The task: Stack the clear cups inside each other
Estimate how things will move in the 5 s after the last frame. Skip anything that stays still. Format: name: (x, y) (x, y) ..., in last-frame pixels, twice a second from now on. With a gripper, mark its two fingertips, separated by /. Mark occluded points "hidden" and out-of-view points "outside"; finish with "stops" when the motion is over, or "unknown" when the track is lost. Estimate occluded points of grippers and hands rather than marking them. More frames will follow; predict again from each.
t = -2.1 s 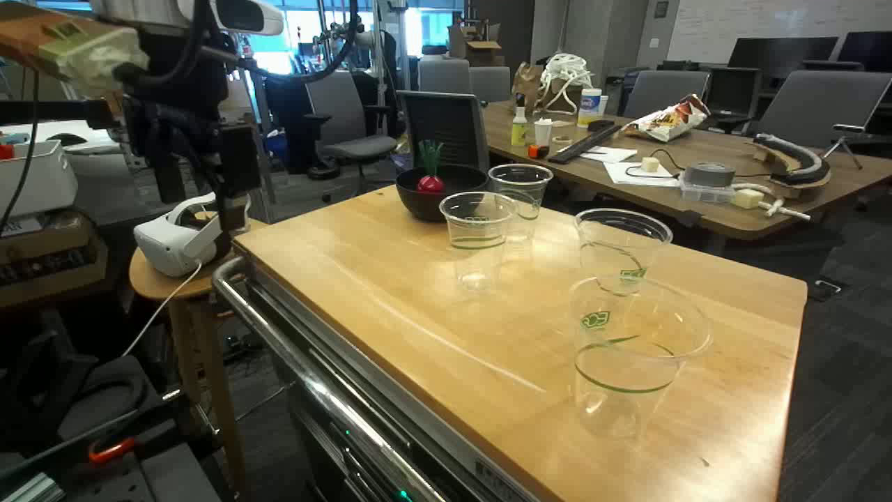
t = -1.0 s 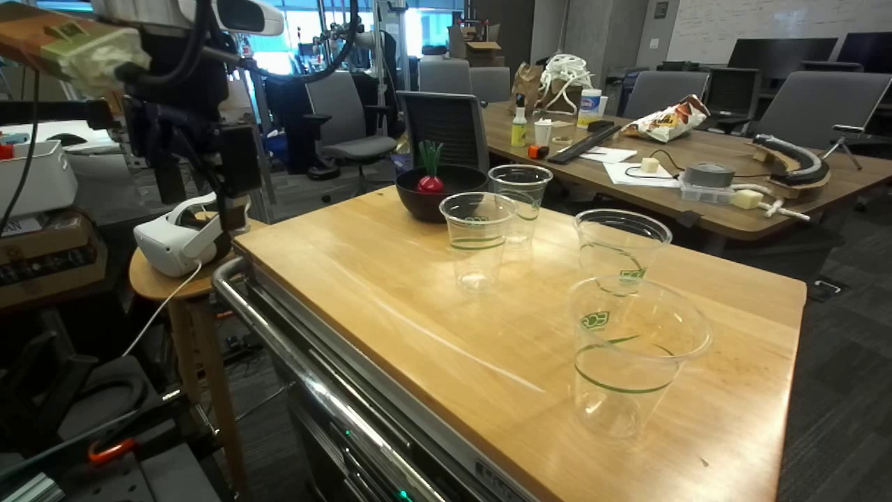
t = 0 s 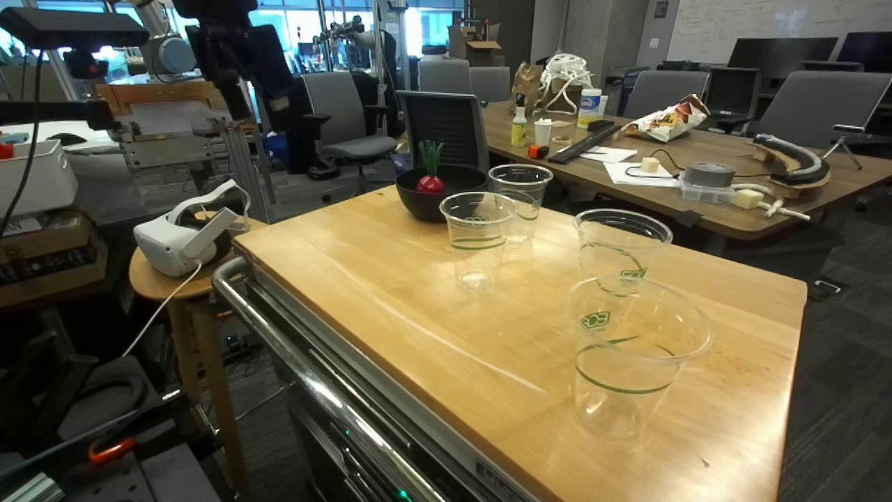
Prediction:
clear plastic cup: (517, 205) (517, 205) (517, 205) (517, 205) (517, 205) (517, 205) (518, 205) (522, 203) (529, 202) (557, 154) (549, 118)
gripper: (284, 130)/(245, 120) (399, 27)/(349, 31) (472, 30)/(422, 30) (474, 50)/(426, 50) (489, 106)/(442, 102) (507, 145)/(464, 133) (518, 177)/(480, 161) (514, 181)/(495, 171) (514, 175)/(511, 173) (549, 139)/(546, 140) (540, 12)/(536, 15)

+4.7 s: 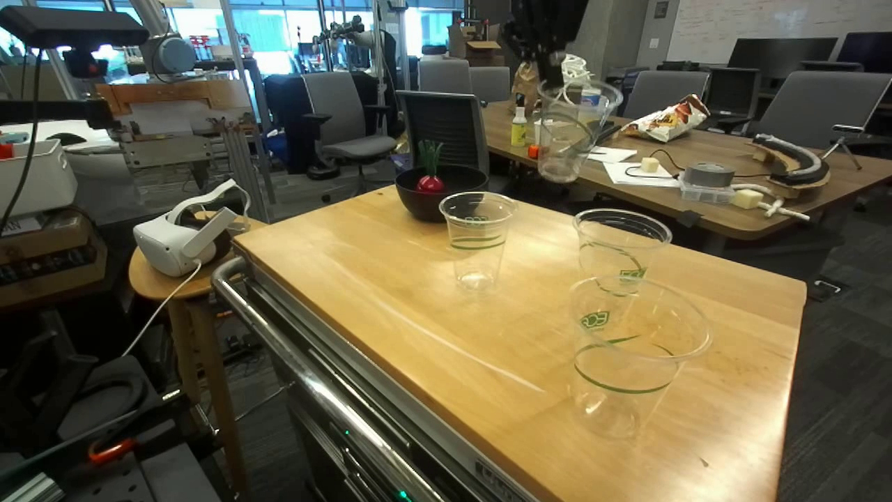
clear plastic cup: (570, 128) (539, 113) (508, 106) (488, 154) (482, 174) (480, 205) (478, 236) stops
gripper: (558, 91)/(554, 92) (525, 8)/(521, 12) (501, 57)/(497, 60) (481, 112)/(477, 113) (479, 121)/(470, 126) (527, 83)/(497, 100) (609, 111)/(573, 111) (614, 103)/(579, 110) (607, 119)/(582, 128) (620, 171)/(592, 167) (629, 186)/(587, 181)

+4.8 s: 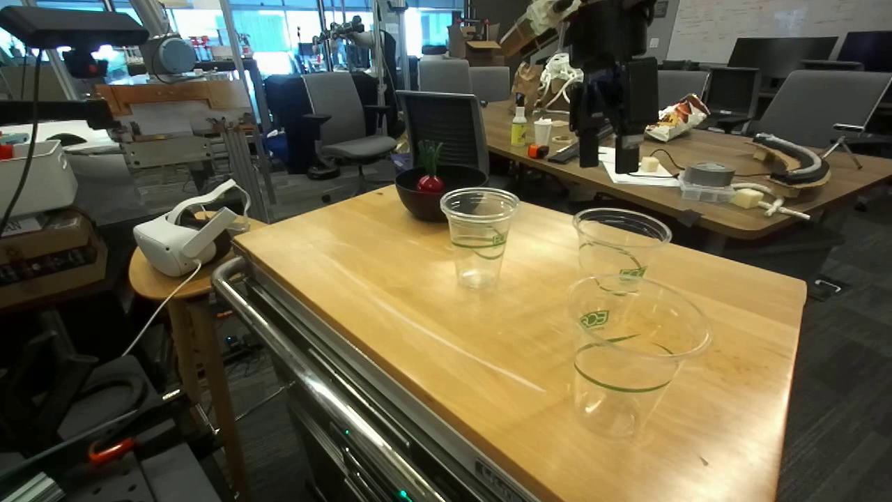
clear plastic cup: (616, 265) (616, 265) (616, 265) (620, 260) (616, 229) (568, 141) (534, 97) (521, 121) (507, 144) (497, 175) (491, 215)
gripper: (628, 175)/(592, 170) (628, 214)/(582, 206) (617, 243)/(591, 236) (600, 245)/(598, 244) (602, 209)/(601, 209) (560, 86)/(560, 87) (509, 97)/(508, 98) (491, 134)/(491, 135) (493, 136)/(492, 136) (484, 141)/(483, 142) (487, 151)/(481, 154)

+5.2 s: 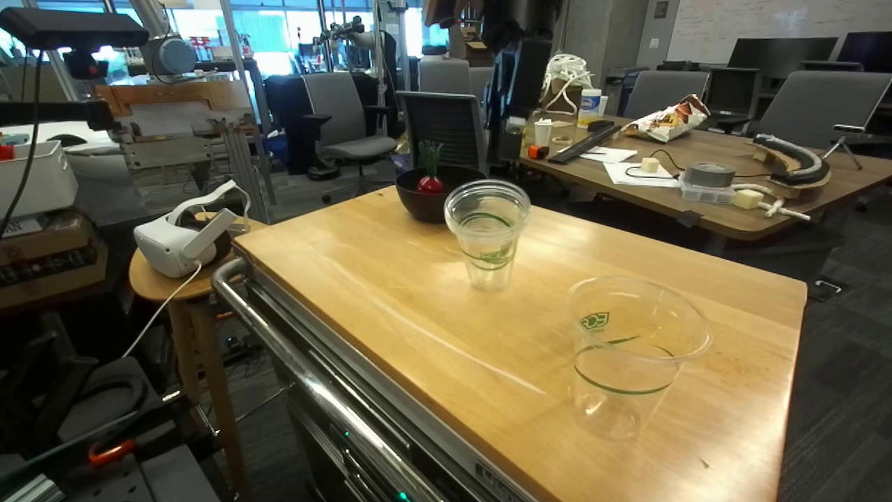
gripper: (510, 159)/(498, 165) (561, 314)/(548, 282) (552, 327)/(544, 291) (552, 327)/(544, 291) (518, 296)/(535, 269) (503, 251)/(541, 234) (492, 294)/(501, 271) (560, 232)/(522, 215) (666, 212)/(565, 220) (767, 129)/(636, 142) (712, 171)/(604, 162)

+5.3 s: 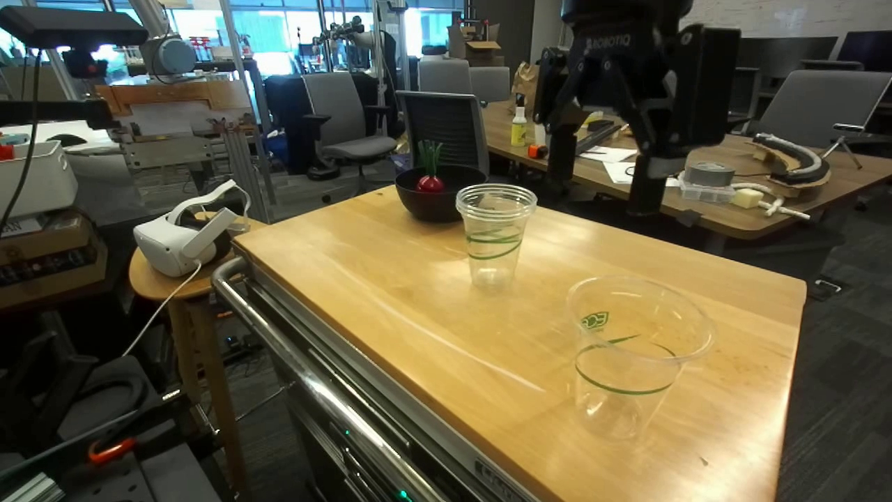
clear plastic cup: (631, 354) (631, 354) (631, 354) (645, 342) (679, 232) (667, 89) (604, 96) (541, 103) (502, 120) (501, 150) (497, 211)
gripper: (644, 215)/(564, 186) (627, 269)/(554, 233) (607, 315)/(557, 282) (592, 321)/(583, 314) (669, 221)/(664, 220) (597, 36)/(593, 39) (526, 90)/(523, 92) (491, 74)/(488, 76) (478, 108)/(475, 110) (476, 131)/(473, 132) (519, 104)/(491, 116)

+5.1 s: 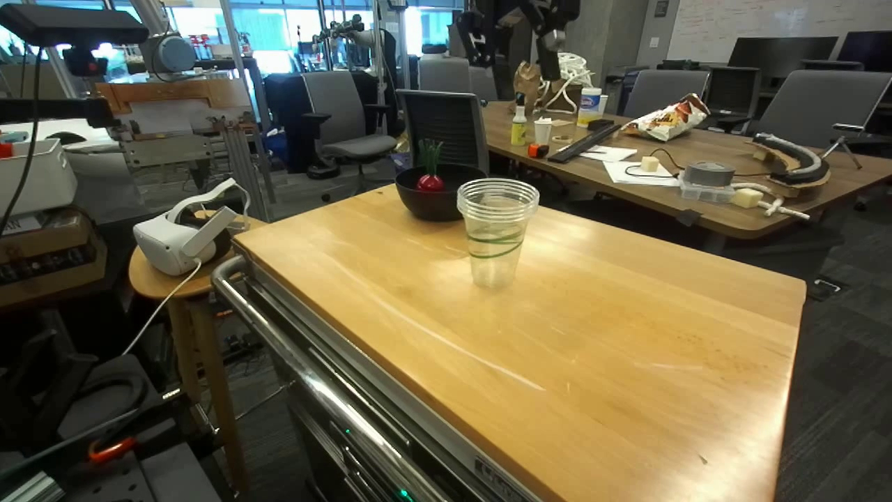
gripper: (551, 82)/(510, 101) (546, 93)/(492, 116) (538, 39)/(481, 62) (498, 49)/(444, 67) (474, 87)/(424, 91) (437, 122)/(394, 120) (435, 114)/(393, 116) (455, 105)/(414, 114) (457, 109)/(416, 118) (446, 146)/(409, 150) (431, 165)/(418, 165)

